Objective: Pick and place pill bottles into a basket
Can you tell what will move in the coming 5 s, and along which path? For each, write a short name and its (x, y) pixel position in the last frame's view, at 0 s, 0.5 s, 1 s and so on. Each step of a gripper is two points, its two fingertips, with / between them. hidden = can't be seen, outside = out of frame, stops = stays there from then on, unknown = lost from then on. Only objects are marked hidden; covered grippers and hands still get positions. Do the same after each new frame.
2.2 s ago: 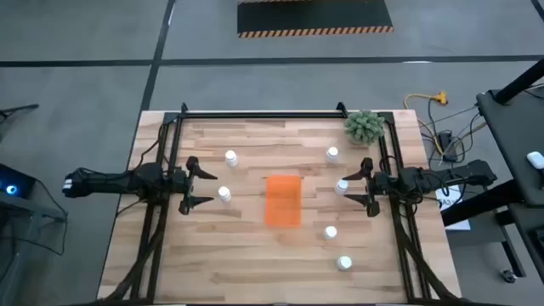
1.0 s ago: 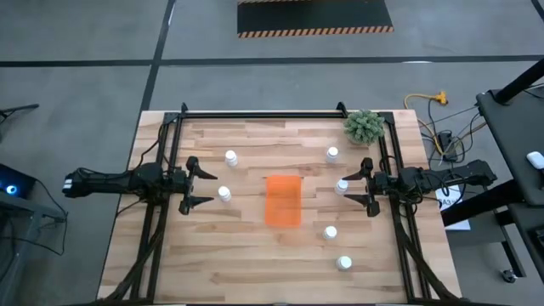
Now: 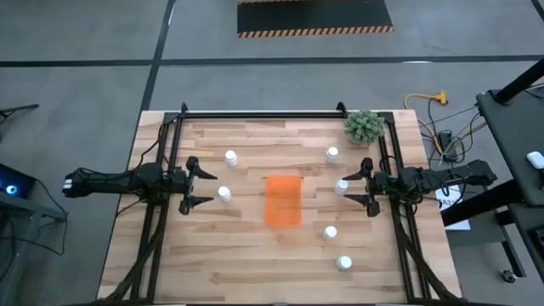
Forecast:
robot's right gripper: (343, 195)/(342, 179) (343, 195)/(342, 179) (343, 195)/(342, 179) (343, 195)/(342, 179) (343, 195)/(342, 179) (343, 195)/(342, 179) (343, 195)/(342, 179) (343, 195)/(342, 179) (343, 195)/(342, 179) (344, 194)/(342, 178) (350, 187)/(349, 171)

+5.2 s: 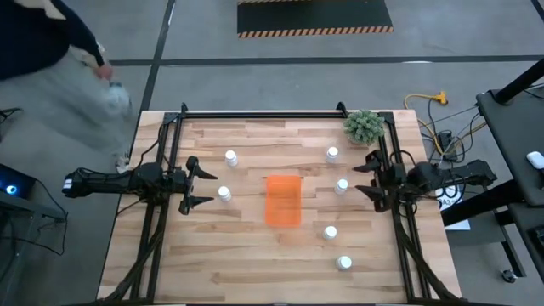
robot's right gripper: (356, 186)/(353, 170) (385, 191)/(376, 173) (401, 191)/(391, 171) (373, 198)/(362, 178) (362, 207)/(350, 189) (364, 233)/(354, 216) (363, 261)/(353, 243) (358, 269)/(348, 252) (353, 264)/(345, 247) (351, 269)/(343, 253) (349, 270)/(341, 254)

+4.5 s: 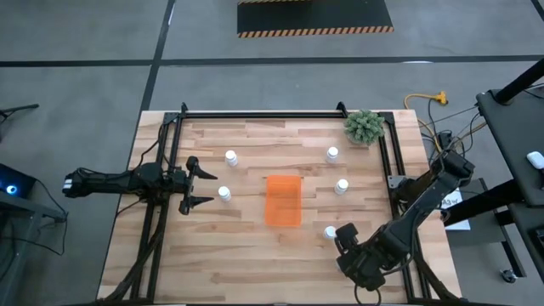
robot's right gripper: (351, 269)/(343, 253) (349, 270)/(341, 254) (347, 272)/(339, 256) (346, 273)/(338, 257) (347, 272)/(339, 257) (348, 268)/(343, 259) (346, 269)/(341, 261) (336, 263)/(331, 253) (323, 248)/(318, 238) (312, 228)/(308, 218) (304, 218)/(300, 208)

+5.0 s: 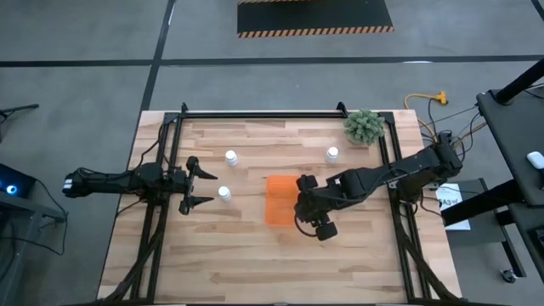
robot's right gripper: (304, 218)/(300, 208) (295, 219)/(291, 210) stops

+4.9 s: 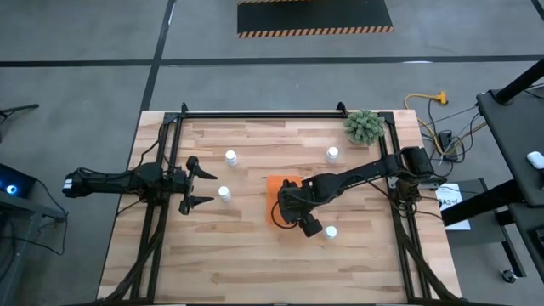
robot's right gripper: (295, 222)/(289, 212) (292, 222)/(286, 212) (296, 222)/(290, 211) (302, 225)/(296, 215) (314, 240)/(306, 229) (322, 242)/(315, 231) (329, 241)/(322, 229) (332, 240)/(326, 228) stops

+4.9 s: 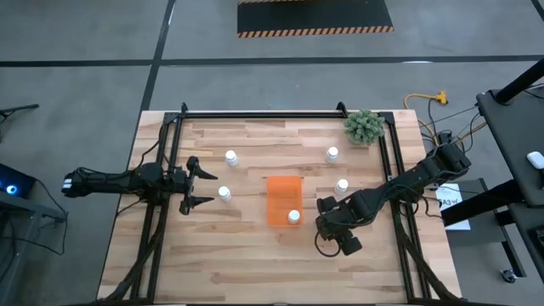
robot's right gripper: (332, 237)/(327, 229) (331, 237)/(327, 229) (326, 232)/(322, 223) (313, 218)/(310, 209) (306, 203)/(304, 194) (299, 199)/(297, 190) (294, 201)/(292, 192) stops

